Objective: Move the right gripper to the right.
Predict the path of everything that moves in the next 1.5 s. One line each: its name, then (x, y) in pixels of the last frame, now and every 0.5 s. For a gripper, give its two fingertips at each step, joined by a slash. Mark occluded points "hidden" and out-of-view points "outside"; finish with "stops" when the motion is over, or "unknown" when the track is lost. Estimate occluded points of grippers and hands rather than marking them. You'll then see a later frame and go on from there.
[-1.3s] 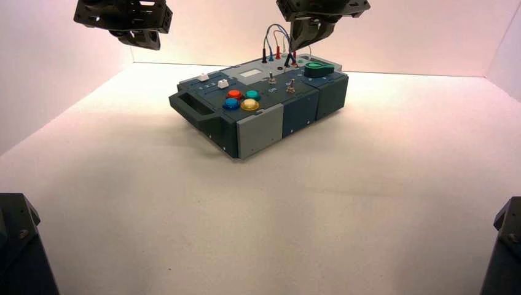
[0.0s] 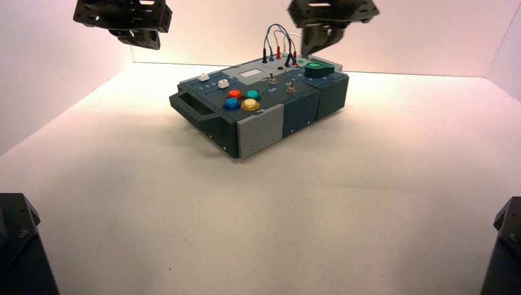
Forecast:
robot's right gripper: (305, 50)/(305, 50) (362, 49)/(362, 49) (437, 32)/(438, 32) (452, 32)/(452, 33)

